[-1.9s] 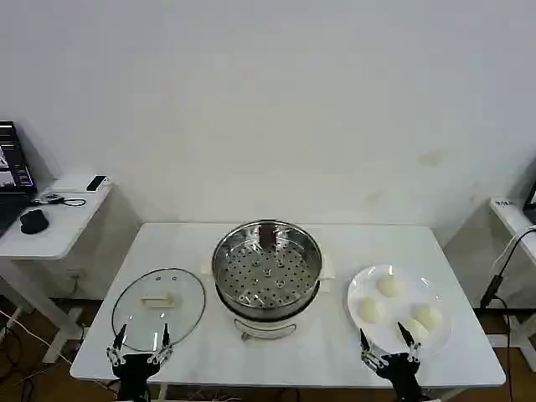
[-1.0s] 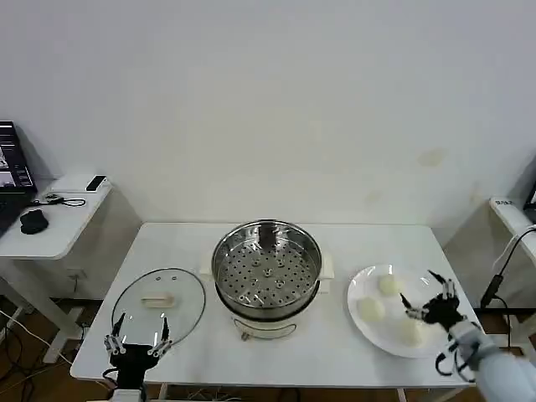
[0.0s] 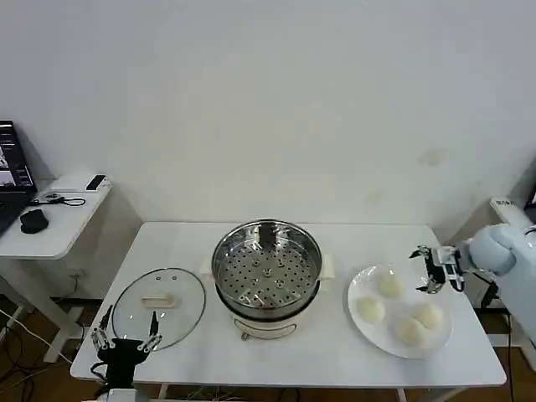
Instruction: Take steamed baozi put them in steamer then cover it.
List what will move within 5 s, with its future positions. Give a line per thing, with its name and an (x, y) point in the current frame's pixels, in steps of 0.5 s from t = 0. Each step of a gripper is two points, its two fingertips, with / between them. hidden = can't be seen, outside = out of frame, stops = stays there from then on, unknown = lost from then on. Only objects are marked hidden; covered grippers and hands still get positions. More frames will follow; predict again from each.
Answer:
white baozi: (389, 286) (389, 286) (389, 285) (391, 280) (386, 258) (353, 224) (304, 220) (274, 235) (261, 244) stops
robot's left gripper: (118, 303)/(156, 307) (117, 301)/(155, 306) (118, 301)/(155, 305) (117, 301)/(155, 305) (117, 299)/(155, 303) (113, 298)/(152, 302) (101, 294)/(141, 297) (92, 293)/(133, 295) (88, 294)/(130, 296) (87, 290)/(130, 292) (95, 284)/(136, 288)
robot's right gripper: (407, 292)/(401, 266) (396, 301)/(389, 277) (391, 298)/(385, 276) (392, 295)/(386, 276) (387, 258)/(381, 238) (335, 229)/(326, 208) (295, 238)/(280, 220) (274, 250)/(255, 237) (270, 254)/(250, 244) (271, 249)/(247, 237) (308, 235)/(289, 214)

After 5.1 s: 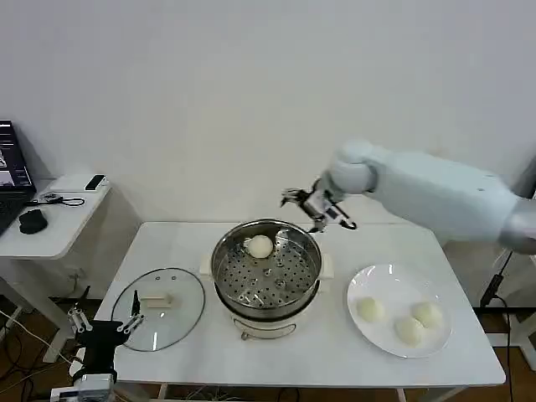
white baozi: (370, 310) (370, 310) (370, 310) (370, 310) (369, 308) (368, 307) (333, 285) (298, 263) (263, 241) (240, 261) (234, 269)
robot's left gripper: (97, 283)/(138, 287) (114, 278)/(153, 283) (117, 283)/(155, 288) (117, 284)/(155, 289) (115, 284)/(154, 289) (115, 284)/(153, 289) (119, 282)/(157, 287) (114, 279)/(153, 284) (104, 279)/(144, 283) stops
robot's right gripper: (324, 236)/(306, 214) (380, 278)/(367, 252) (385, 313)/(374, 286) (378, 324)/(369, 298) (369, 323)/(363, 302) (372, 313)/(367, 295) (366, 264)/(362, 245) (311, 239)/(306, 219) (254, 261)/(251, 241) (235, 277)/(233, 257) (237, 279)/(233, 252)

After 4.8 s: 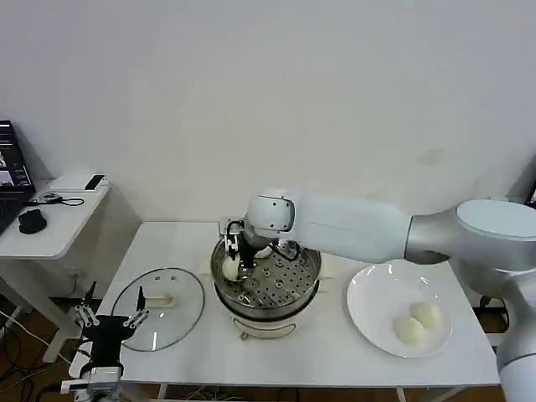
white baozi: (410, 331) (410, 331) (410, 331) (410, 331) (410, 331) (410, 331) (410, 330) (410, 325) (409, 318) (391, 267) (332, 231)
robot's left gripper: (102, 279)/(142, 283) (107, 278)/(147, 283) (117, 280)/(155, 285) (121, 285)/(158, 290) (123, 289)/(160, 295) (123, 290)/(159, 296) (122, 291)/(158, 296) (121, 291)/(158, 296) (120, 289)/(157, 295) (117, 287)/(154, 292) (113, 286)/(151, 291)
robot's right gripper: (233, 284)/(230, 256) (264, 264)/(258, 237) (335, 258)/(326, 231) (389, 298)/(378, 270) (411, 335)/(397, 307) (417, 345)/(403, 317) (415, 347)/(401, 320) (413, 345)/(403, 324) (410, 328)/(402, 308) (385, 272)/(378, 253) (318, 245)/(309, 225)

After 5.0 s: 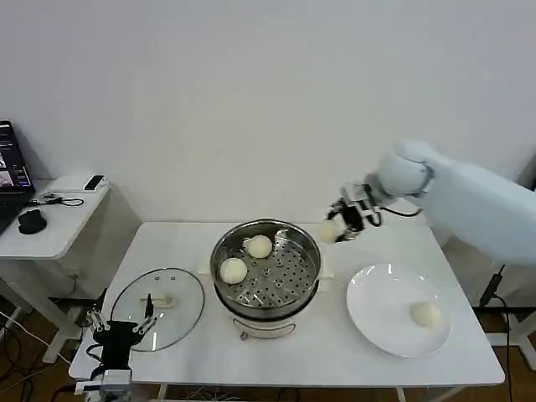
white baozi: (332, 231) (292, 256) (260, 280) (265, 288) stops
robot's left gripper: (113, 286)/(151, 291) (105, 289)/(143, 293) (101, 289)/(141, 293) (102, 289)/(141, 293) (103, 289)/(142, 293) (106, 286)/(145, 290) (113, 283)/(150, 288) (121, 284)/(157, 290) (118, 287)/(154, 293) stops
robot's right gripper: (318, 245)/(309, 225) (267, 275)/(253, 258) (270, 295)/(251, 282) (277, 301)/(257, 290) (280, 301)/(253, 285) (291, 264)/(268, 243) (354, 256)/(339, 231) (414, 296)/(403, 268) (434, 324)/(424, 297) (434, 331)/(425, 305) (430, 329)/(422, 305)

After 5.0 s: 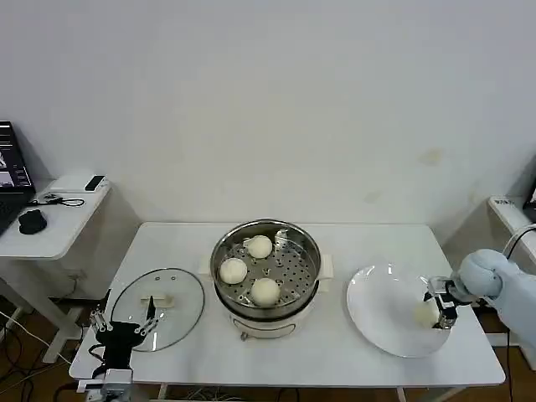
white baozi: (427, 314) (429, 308) (410, 267) (351, 234) (298, 242) (288, 258) (289, 265) stops
robot's left gripper: (117, 288)/(153, 293) (116, 286)/(153, 292) (117, 283)/(154, 289) (114, 282)/(152, 287) (108, 282)/(146, 288) (104, 282)/(143, 287) (104, 283)/(143, 288) (105, 284)/(143, 289) (108, 285)/(145, 290) (109, 291)/(142, 301) (134, 301)/(150, 317)
robot's right gripper: (430, 329)/(422, 305) (432, 322)/(425, 301) (412, 281)/(408, 259) (346, 243)/(343, 220) (291, 258)/(290, 235) (288, 275)/(288, 252) (289, 279)/(289, 252) (284, 255)/(286, 227) (270, 221)/(284, 194) (332, 218)/(360, 203) (402, 242)/(437, 236)

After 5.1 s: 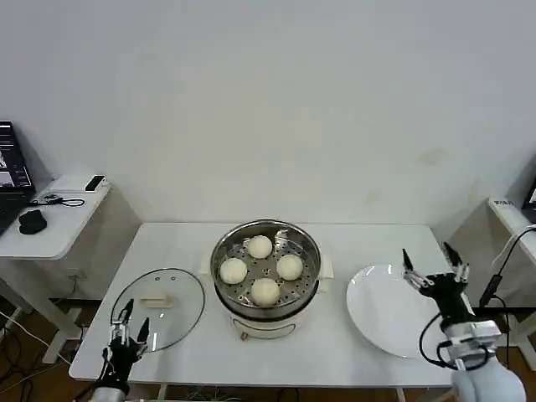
glass lid with cream handle: (158, 310) (158, 310) (158, 310) (158, 310) (154, 307) (137, 297) (122, 283) (144, 264) (186, 255) (214, 250) (237, 247)
robot's left gripper: (140, 302)/(153, 319) (156, 296)/(163, 313) (153, 284)/(159, 301) (156, 286)/(156, 286) (157, 286)/(157, 286) (146, 278)/(146, 278) (121, 260)/(121, 260) (137, 235)/(137, 235) (187, 227)/(187, 227) (214, 223)/(214, 223) (242, 222)/(242, 222)
robot's right gripper: (410, 245)/(446, 241) (435, 258)/(474, 256) (435, 266)/(474, 264) (435, 270)/(474, 268) (430, 272)/(468, 269) (427, 271)/(465, 268) (423, 273)/(461, 269) (422, 279)/(459, 275) (414, 289)/(452, 285) (396, 295)/(432, 292) (386, 297)/(422, 293)

